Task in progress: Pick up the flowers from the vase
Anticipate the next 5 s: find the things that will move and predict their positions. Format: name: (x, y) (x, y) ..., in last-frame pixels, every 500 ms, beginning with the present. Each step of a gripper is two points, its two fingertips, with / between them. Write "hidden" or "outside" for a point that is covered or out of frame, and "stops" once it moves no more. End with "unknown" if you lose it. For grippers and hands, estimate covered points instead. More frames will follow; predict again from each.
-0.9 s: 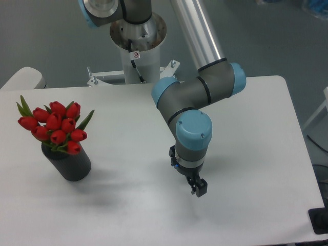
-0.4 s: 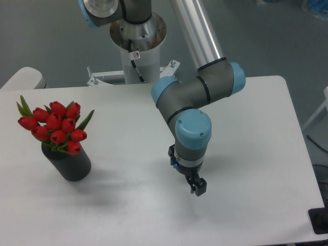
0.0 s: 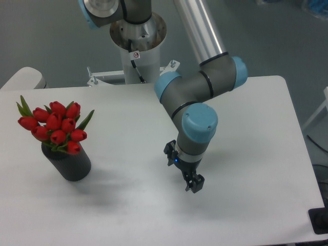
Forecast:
red tulip bouquet: (57, 132) (57, 132) (57, 132) (57, 132) (57, 132) (57, 132) (56, 132) (53, 133) (48, 128) (44, 130) (45, 124)
gripper: (187, 188)/(171, 165) (166, 179)/(150, 156) (140, 168)/(125, 144) (122, 160)/(106, 136) (107, 157)/(89, 131) (88, 153)/(73, 125) (72, 149)/(58, 120) (61, 147)/(49, 117) (53, 142)/(44, 119) (45, 132)/(43, 128) (44, 127)/(42, 123)

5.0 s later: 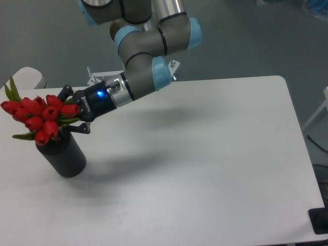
red tulip bouquet: (45, 124) (50, 116) (59, 114) (80, 112) (110, 114) (129, 143) (140, 169) (145, 172) (150, 175) (160, 177) (165, 179)
gripper: (44, 127)/(42, 123) (48, 122)/(46, 117) (54, 120)/(52, 114) (77, 120)/(73, 114) (106, 120)/(102, 114) (132, 153)/(128, 148) (142, 173)/(140, 171) (145, 173)/(142, 172) (156, 170)/(154, 169) (165, 172)/(163, 170) (171, 175)/(170, 174)

